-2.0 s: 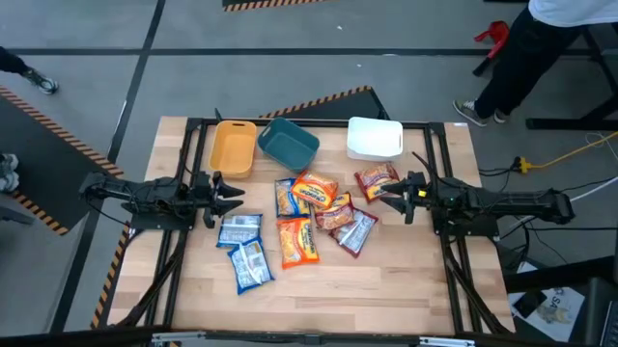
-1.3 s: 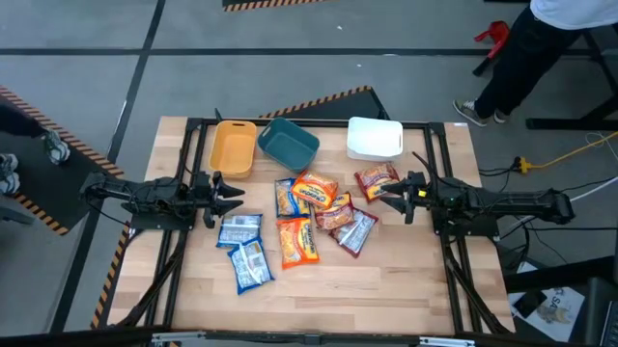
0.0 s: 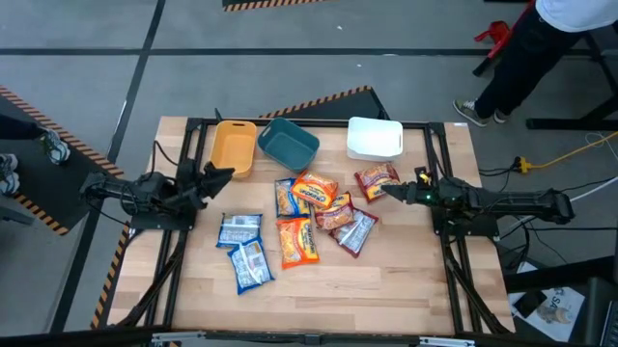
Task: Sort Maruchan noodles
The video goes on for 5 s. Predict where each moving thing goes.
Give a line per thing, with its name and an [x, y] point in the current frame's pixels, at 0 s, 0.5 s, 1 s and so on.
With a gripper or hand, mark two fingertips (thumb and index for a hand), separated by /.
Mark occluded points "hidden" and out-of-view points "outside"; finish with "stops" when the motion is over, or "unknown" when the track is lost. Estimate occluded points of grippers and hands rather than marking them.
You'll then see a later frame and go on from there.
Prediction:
blue noodle packet: [239, 230] [239, 230] [239, 230] [239, 230] [239, 230] [239, 230] [241, 230] [243, 230] [248, 230] [259, 218] [263, 191]
hand on the left: outside outside outside outside outside outside outside outside outside [85, 8]/[79, 15] [8, 85]/[2, 94]
hand on the right: outside outside outside outside outside outside outside outside outside [92, 11]/[84, 21] [8, 97]/[2, 109]
robot's left gripper: [234, 170]/[231, 176] [219, 151]/[215, 154] [225, 184]/[227, 192] [218, 205]/[220, 220] [237, 210]/[238, 225] [228, 213]/[237, 224] [227, 219]/[237, 228] [234, 222]/[238, 225] [242, 222]/[242, 222] [255, 209]/[255, 209] [254, 181]/[254, 181]

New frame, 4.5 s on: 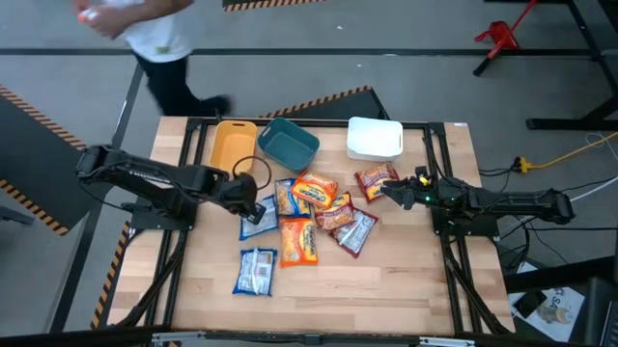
blue noodle packet: [259, 218] [263, 191] [237, 136] [230, 138] [234, 143] [238, 148] [241, 153] stops
hand on the left: [85, 8]/[79, 15] [8, 85]/[2, 94] outside outside outside outside outside outside outside outside outside
hand on the right: [92, 11]/[84, 21] [8, 97]/[2, 109] outside outside outside outside outside outside outside outside outside
robot's left gripper: [255, 209]/[255, 209] [254, 181]/[254, 181] [225, 132]/[225, 132] [224, 128]/[224, 128] [236, 143]/[236, 143] [233, 150]/[237, 149] [249, 135]/[254, 134] [244, 118]/[247, 119] stops
robot's right gripper: [380, 189]/[383, 183] [380, 188]/[383, 183] [379, 188]/[384, 182] [379, 188]/[384, 182] [379, 188]/[384, 182] [380, 186]/[385, 179] [377, 181]/[385, 167] [376, 192]/[387, 176] [379, 190]/[394, 180] [383, 197]/[391, 193] [377, 192]/[377, 192]

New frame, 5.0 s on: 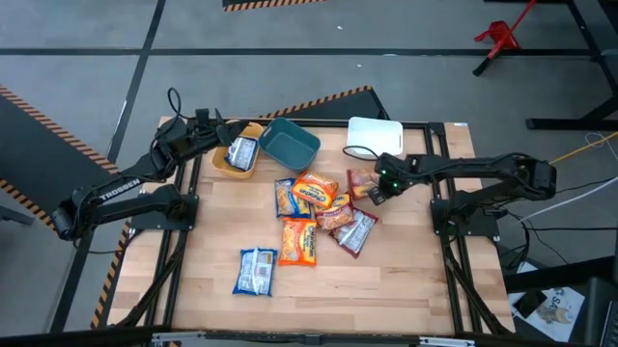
dark red noodle packet: [367, 183] [365, 183] [364, 184] [364, 185] [361, 186] [340, 164] [314, 113] [306, 110] [299, 110] [294, 121] [291, 125]
robot's left gripper: [246, 121]/[248, 121] [246, 121]/[248, 122] [246, 122]/[249, 123] [247, 122]/[249, 123] [247, 125]/[249, 125] [248, 127]/[251, 128] [257, 124]/[257, 131] [272, 123]/[275, 131] [282, 123]/[285, 131] stops
robot's right gripper: [379, 193]/[379, 193] [368, 180]/[369, 179] [379, 192]/[385, 172] [378, 196]/[381, 180] [377, 193]/[377, 192] [356, 173]/[356, 173] [328, 128]/[328, 128] [320, 119]/[320, 119] [312, 127]/[312, 127] [306, 135]/[306, 135] [304, 142]/[304, 142]

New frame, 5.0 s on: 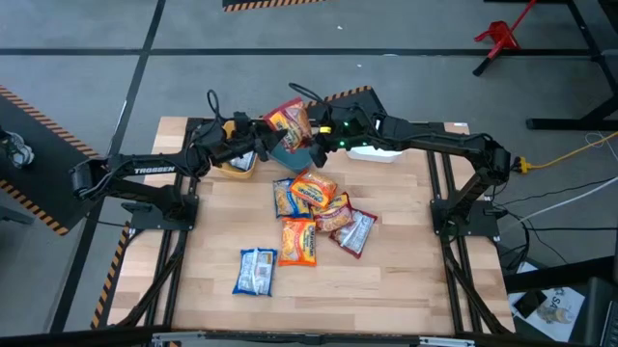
dark red noodle packet: [291, 125] [290, 125] [281, 123] [283, 131] [289, 142] [293, 149] stops
robot's left gripper: [282, 123]/[287, 130] [283, 127]/[286, 130] [275, 125]/[279, 126] [277, 135]/[281, 133] [284, 145]/[287, 141] stops
robot's right gripper: [304, 142]/[304, 142] [303, 144]/[305, 142] [304, 143]/[310, 134] [307, 140]/[313, 130] [307, 140]/[313, 131] [307, 145]/[312, 135] [312, 151]/[317, 141] [340, 190]/[344, 181] [339, 208]/[349, 200] [333, 214]/[343, 206] [336, 213]/[338, 211]

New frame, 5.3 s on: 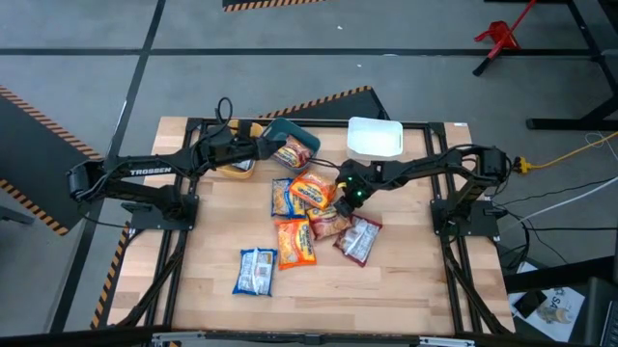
dark red noodle packet: [328, 221] [328, 221] [327, 222] [326, 223] [326, 223] [326, 222] [325, 222] [325, 223] [325, 224] [321, 225] [316, 227]
robot's left gripper: [282, 142]/[286, 142] [282, 143]/[286, 143] [282, 142]/[286, 144] [283, 144]/[286, 145] [283, 145]/[287, 147] [284, 146]/[287, 148] [284, 146]/[287, 148] [285, 149]/[288, 151] [286, 170]/[288, 172] [284, 188]/[288, 192] [283, 200]/[289, 204]
robot's right gripper: [337, 213]/[337, 213] [333, 204]/[333, 204] [338, 213]/[339, 208] [332, 224]/[332, 202] [334, 227]/[334, 207] [336, 218]/[336, 214] [331, 212]/[331, 212] [334, 211]/[334, 208] [336, 223]/[345, 204] [326, 223]/[340, 214] [314, 229]/[325, 222]

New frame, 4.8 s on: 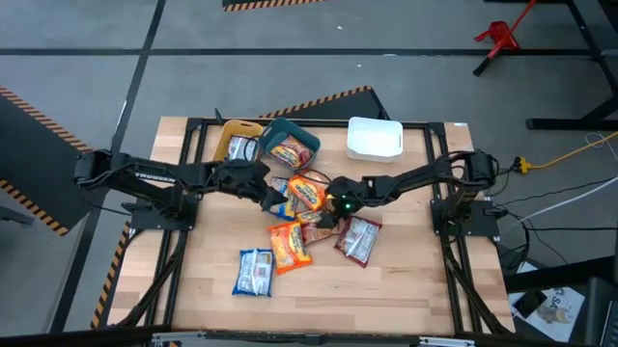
blue noodle packet: [255, 272] [249, 277] [246, 282] stops
orange noodle packet: [289, 247] [282, 251] [277, 253] stops
dark red noodle packet: [318, 226] [314, 230] [307, 231] [302, 228] [301, 227] [302, 229] [303, 231] [305, 233] [303, 239] stops
robot's left gripper: [283, 196]/[288, 200] [284, 197]/[289, 201] [285, 201]/[290, 205] [285, 198]/[287, 204] [293, 206]/[292, 215] [294, 209]/[293, 219] [300, 218]/[296, 226] [303, 213]/[301, 222] [303, 226]/[298, 235] [302, 229]/[301, 233] [305, 219]/[305, 219]
robot's right gripper: [316, 228]/[328, 220] [318, 228]/[322, 225] [313, 223]/[313, 223] [306, 219]/[306, 219] [303, 217]/[303, 217] [303, 217]/[303, 217] [302, 216]/[302, 216] [301, 217]/[301, 217] [299, 216]/[299, 216] [296, 206]/[296, 206] [316, 180]/[316, 180]

